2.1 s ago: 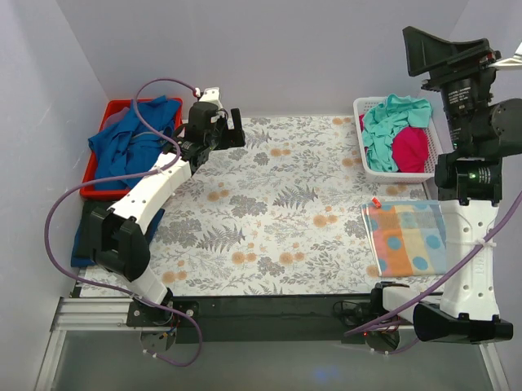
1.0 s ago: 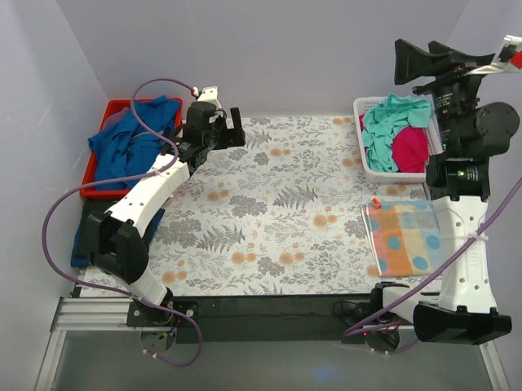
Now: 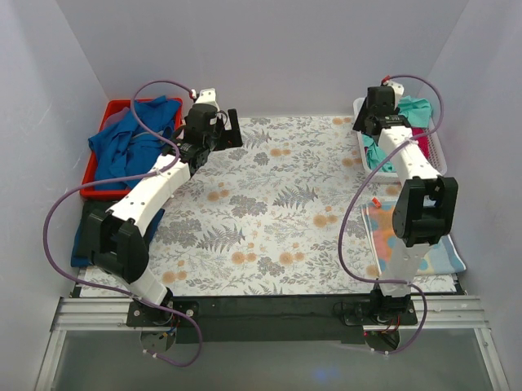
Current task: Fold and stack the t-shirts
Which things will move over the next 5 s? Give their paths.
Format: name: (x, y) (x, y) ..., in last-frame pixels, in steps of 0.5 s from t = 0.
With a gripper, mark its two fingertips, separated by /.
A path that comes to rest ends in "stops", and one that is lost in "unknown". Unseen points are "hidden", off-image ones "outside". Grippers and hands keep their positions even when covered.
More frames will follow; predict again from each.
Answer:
crimson t-shirt: (403, 146) (403, 146) (403, 146) (402, 146) (398, 145) (390, 144) (386, 145) (382, 147) stops
teal t-shirt: (391, 128) (391, 128) (391, 128) (390, 128) (389, 127) (384, 126) (380, 128) stops
white plastic basket: (398, 139) (398, 139) (398, 139) (397, 139) (394, 138) (386, 137) (382, 138) (377, 140) stops
robot's left gripper: (212, 138)/(240, 135) (208, 145)/(237, 141) (206, 145)/(234, 140) (208, 146)/(235, 142) (208, 148)/(235, 143) (207, 150)/(234, 145) (207, 150)/(235, 146) (208, 151)/(235, 146) (208, 153)/(235, 149) stops
robot's right gripper: (363, 126)/(378, 132) (365, 134)/(381, 141) (384, 145)/(398, 153) (379, 151)/(390, 157) (379, 152)/(386, 156) (375, 154)/(375, 154) (375, 141)/(375, 141) (374, 136)/(383, 140) (382, 151)/(392, 156) (387, 166)/(387, 166) (383, 162)/(383, 162)

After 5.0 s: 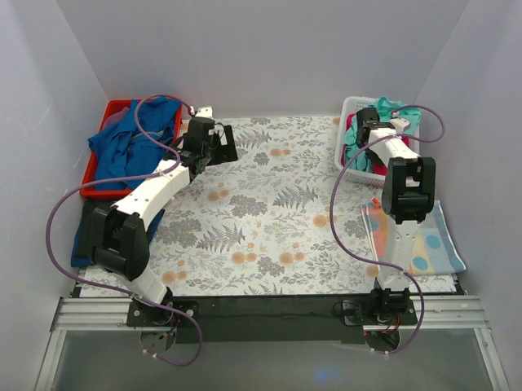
crimson t-shirt: (383, 149) (367, 131) (350, 112) (326, 93) (279, 123) (272, 191) stops
teal t-shirt: (376, 129) (376, 127) (373, 127) (369, 127) (352, 137) (356, 121) (355, 122) (359, 122) (365, 121) (371, 121) (372, 121)
white plastic basket: (378, 141) (373, 143) (368, 145) (365, 147) (367, 146) (366, 145) (367, 144) (377, 144) (393, 141) (400, 139) (399, 138)
robot's left gripper: (209, 156)/(235, 152) (211, 157)/(238, 153) (214, 158)/(240, 154) (216, 159)/(241, 155) (213, 159)/(239, 154) (183, 156)/(209, 144) (188, 156)/(214, 146) (209, 171)/(231, 166) (213, 186)/(235, 184) (207, 195)/(228, 192) (196, 190)/(217, 186)
robot's right gripper: (386, 164)/(386, 164) (389, 135)/(389, 135) (402, 93)/(402, 93) (390, 22)/(390, 22) (305, 5)/(305, 5) (248, 90)/(248, 90) (261, 142)/(270, 138) (296, 144)/(296, 144) (319, 165)/(319, 165) (353, 167)/(353, 167) (361, 172)/(361, 172)

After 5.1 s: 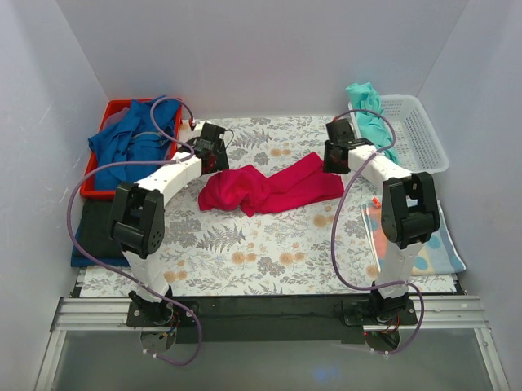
crimson t-shirt: (271, 187) (271, 187) (271, 187) (271, 187) (275, 185) (285, 171) (288, 167) (282, 165) (283, 149) (288, 142) (300, 173)
robot's left gripper: (196, 170)/(218, 166) (195, 167)/(217, 163) (194, 171)/(216, 166) (195, 172)/(217, 167) (197, 172)/(219, 167) (229, 170)/(249, 171) (239, 183)/(258, 186) (225, 177)/(227, 177) (197, 146)/(199, 146) (166, 122)/(168, 121) (207, 145)/(210, 145)
robot's right gripper: (330, 171)/(337, 172) (314, 169)/(323, 169) (312, 159)/(321, 160) (320, 162)/(323, 162) (323, 157)/(323, 157) (336, 94)/(336, 94) (335, 105)/(335, 105) (348, 110)/(348, 110) (373, 105)/(373, 105) (395, 83)/(395, 83) (385, 107)/(385, 107)

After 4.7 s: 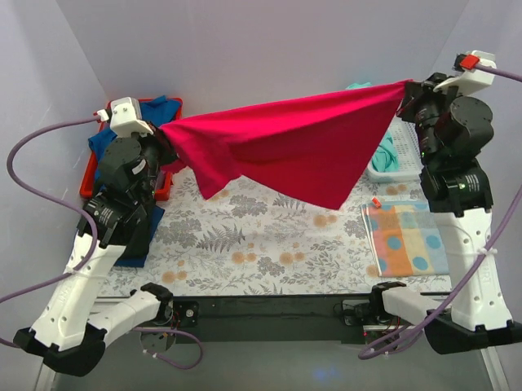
crimson t-shirt: (290, 141) (309, 200) (308, 189) (310, 191) (311, 191) (311, 191) (311, 191) (304, 185) (285, 160) (247, 127) (237, 134)
robot's left gripper: (167, 129)/(169, 129) (228, 179)/(230, 179) (225, 163)/(240, 163) (212, 196)/(223, 196) (226, 212)/(236, 211) (226, 214)/(234, 213) (229, 211)/(234, 211) (206, 197)/(207, 197) (151, 100)/(152, 99) (90, 43)/(92, 42) (25, 15)/(27, 13)
robot's right gripper: (409, 81)/(409, 81) (362, 137)/(362, 137) (358, 128)/(358, 128) (352, 135)/(352, 135) (352, 136)/(352, 136) (352, 135)/(352, 135) (353, 136)/(353, 136) (355, 134)/(355, 134) (377, 93)/(377, 93) (403, 54)/(403, 54) (432, 53)/(432, 53)

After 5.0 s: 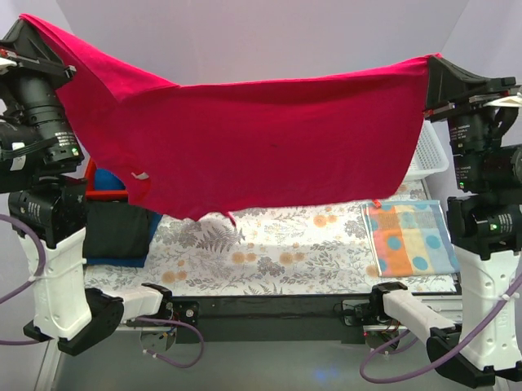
crimson t-shirt: (237, 136) (256, 159) (239, 118) (246, 129) (260, 208) (264, 184) (264, 176) (263, 175) (263, 177) (263, 180) (263, 183)
robot's left gripper: (25, 15)/(28, 13) (141, 11)/(143, 11) outside outside (170, 56)/(172, 55) (189, 102)/(190, 101) (191, 92)/(192, 92) (185, 121)/(186, 121) (184, 129)/(185, 129) (190, 152)/(191, 152) (184, 149)/(186, 149)
robot's right gripper: (432, 53)/(432, 53) (381, 58)/(381, 58) (399, 52)/(399, 52) (430, 69)/(430, 69) (379, 130)/(379, 130) (353, 121)/(353, 121) (340, 116)/(340, 116) (348, 120)/(348, 120) (349, 126)/(349, 126) (352, 137)/(352, 137) (354, 142)/(354, 142)

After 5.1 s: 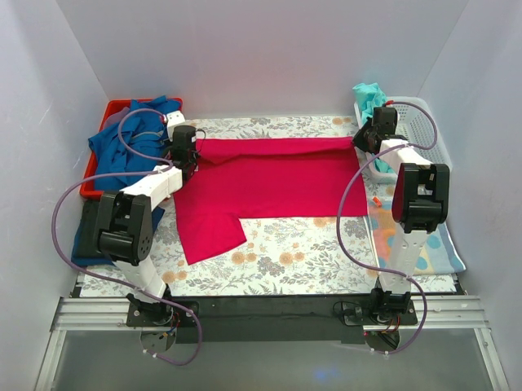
robot's left gripper: (184, 150)/(185, 150) (181, 167)/(186, 166) (178, 171)/(189, 167) (216, 171)/(225, 169) (219, 177)/(228, 175) (216, 178)/(224, 177) (210, 170)/(211, 169) (205, 163)/(207, 162) (202, 159)/(211, 155) (209, 158)/(218, 155) (211, 161)/(219, 159)
robot's right gripper: (354, 142)/(354, 142) (353, 145)/(356, 148) (339, 146)/(348, 150) (284, 161)/(292, 162) (284, 162)/(293, 163) (287, 162)/(295, 163) (293, 163)/(301, 165) (293, 164)/(301, 165) (295, 167)/(302, 168) stops

